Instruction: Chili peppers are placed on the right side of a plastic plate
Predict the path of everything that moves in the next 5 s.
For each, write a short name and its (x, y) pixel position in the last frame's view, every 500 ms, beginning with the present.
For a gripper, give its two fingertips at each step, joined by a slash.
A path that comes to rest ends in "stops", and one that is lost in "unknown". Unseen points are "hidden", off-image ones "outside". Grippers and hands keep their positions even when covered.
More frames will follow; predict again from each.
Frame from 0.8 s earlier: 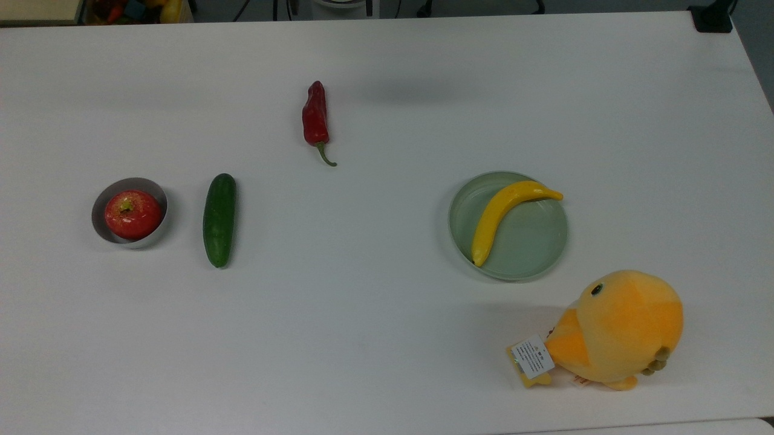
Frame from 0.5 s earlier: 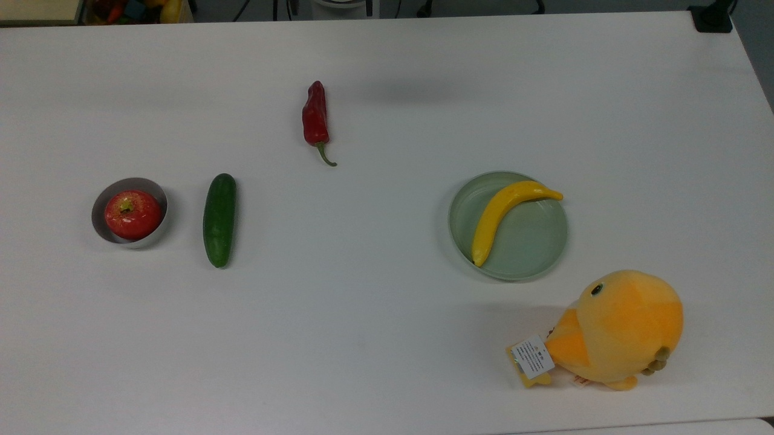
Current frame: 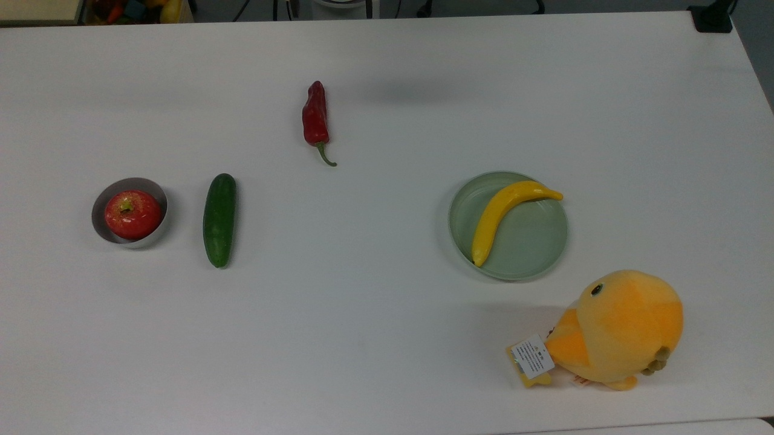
red chili pepper: (316, 120) (316, 120) (316, 120) (316, 120) (313, 120) (309, 119) (300, 106) (332, 126) (373, 180) (399, 226) (407, 234)
gripper: (299, 12)/(365, 13) (318, 28)/(379, 25) (301, 53)/(356, 48) (298, 99)/(347, 95) (287, 109)/(333, 106) (298, 114)/(318, 112) (288, 101)/(309, 101) (304, 94)/(328, 93) (363, 166)/(386, 167) (387, 217)/(408, 219) (396, 222)/(428, 224)

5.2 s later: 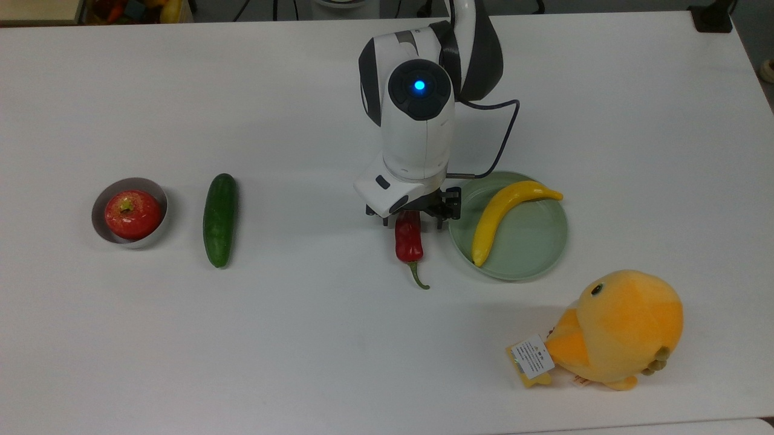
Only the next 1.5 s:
gripper: (389, 220)/(436, 223) (372, 202)/(428, 207) (306, 46)/(370, 58) outside

